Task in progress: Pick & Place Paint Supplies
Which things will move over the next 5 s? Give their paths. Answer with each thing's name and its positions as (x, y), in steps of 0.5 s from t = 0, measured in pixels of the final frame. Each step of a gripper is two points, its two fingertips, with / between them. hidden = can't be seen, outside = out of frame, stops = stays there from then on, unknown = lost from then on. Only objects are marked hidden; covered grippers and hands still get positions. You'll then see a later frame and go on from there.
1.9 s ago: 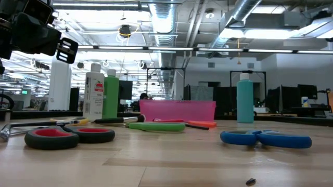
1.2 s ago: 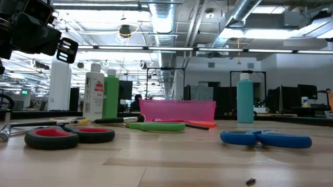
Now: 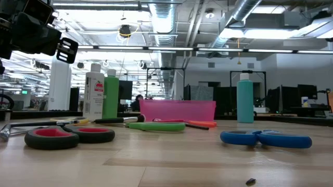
robot's left gripper: (59, 35)/(59, 35) (59, 35)/(59, 35) (59, 35)/(59, 35) (59, 35)/(59, 35) (59, 35)/(59, 35) (60, 33)/(60, 33) (60, 33)/(60, 33) (70, 22)/(70, 22) outside outside (105, 24)/(105, 24)

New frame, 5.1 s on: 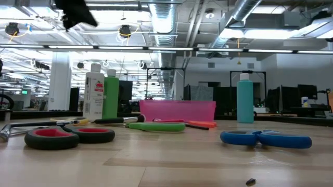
white paint bottle: (94, 92) (94, 92) (94, 92) (95, 92) (96, 92) (98, 92) (99, 92) (100, 92) (101, 92) (113, 84) (150, 54)
robot's left gripper: (97, 27)/(97, 27) (77, 63)/(78, 54) (65, 108)/(70, 98) (84, 95)/(90, 89) (86, 97)/(93, 94) (93, 100)/(99, 98) (100, 100)/(106, 97) (105, 99)/(111, 96) (109, 98)/(114, 95) (121, 88)/(125, 83) (163, 58)/(165, 48)

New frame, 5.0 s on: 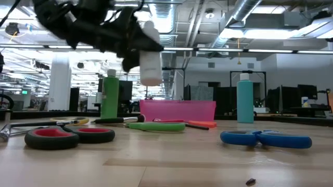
white paint bottle: (150, 54) (158, 47) (158, 45) (158, 45) (158, 45) (158, 45) (158, 45) (194, 33) (239, 19) (284, 4) hidden
robot's left gripper: (163, 58)/(165, 48) (172, 47)/(174, 34) (170, 52)/(172, 40) (170, 51)/(171, 40) (171, 50)/(171, 39) (171, 50)/(171, 39) (171, 50)/(171, 39) (171, 46)/(170, 29) (146, 11)/outside outside outside
robot's right gripper: outside outside outside/(173, 4) (168, 4)/(166, 17) (166, 5)/(161, 20) (163, 7)/(160, 19) (162, 11)/(160, 18) (168, 9)/(166, 16) outside outside outside

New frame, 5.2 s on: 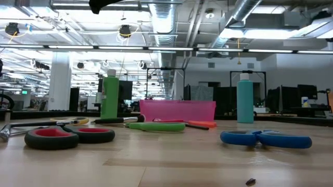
robot's left gripper: outside outside outside (125, 0)/outside (125, 0)/outside (125, 1)/outside (125, 12)/outside (112, 54)/(120, 49) (106, 64)/(111, 58) (92, 92)/(98, 89) (96, 91)/(101, 89)

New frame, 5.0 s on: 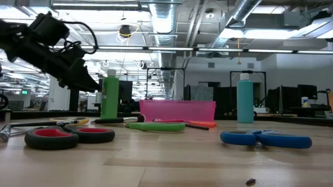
green paint bottle: (110, 96) (110, 96) (110, 96) (110, 96) (110, 96) (110, 96) (110, 96) (110, 96) (115, 92) (133, 67) (144, 45)
robot's left gripper: (96, 91)/(101, 89) (101, 87)/(105, 83) (97, 96)/(105, 93) (100, 100)/(108, 97) (102, 99)/(111, 98) (106, 99)/(116, 96) (112, 103)/(121, 101) (114, 102)/(119, 101) (120, 98)/(124, 95) (143, 74)/(145, 66) (155, 48)/(156, 38)

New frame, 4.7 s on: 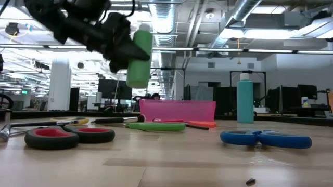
green paint bottle: (140, 57) (147, 37) (144, 36) (144, 36) (144, 36) (144, 37) (144, 37) (171, 14) (272, 5) hidden hidden
robot's left gripper: (148, 65)/(150, 57) (155, 46)/(155, 35) (153, 46)/(152, 34) (153, 47)/(152, 35) (153, 47)/(152, 35) (153, 47)/(152, 35) (153, 47)/(151, 34) (150, 35)/(143, 10) (141, 5)/outside (138, 1)/outside (139, 4)/outside
robot's right gripper: outside outside outside outside/(149, 9) outside/(150, 10) (150, 1)/(151, 10) (150, 1)/(151, 8) outside outside outside outside

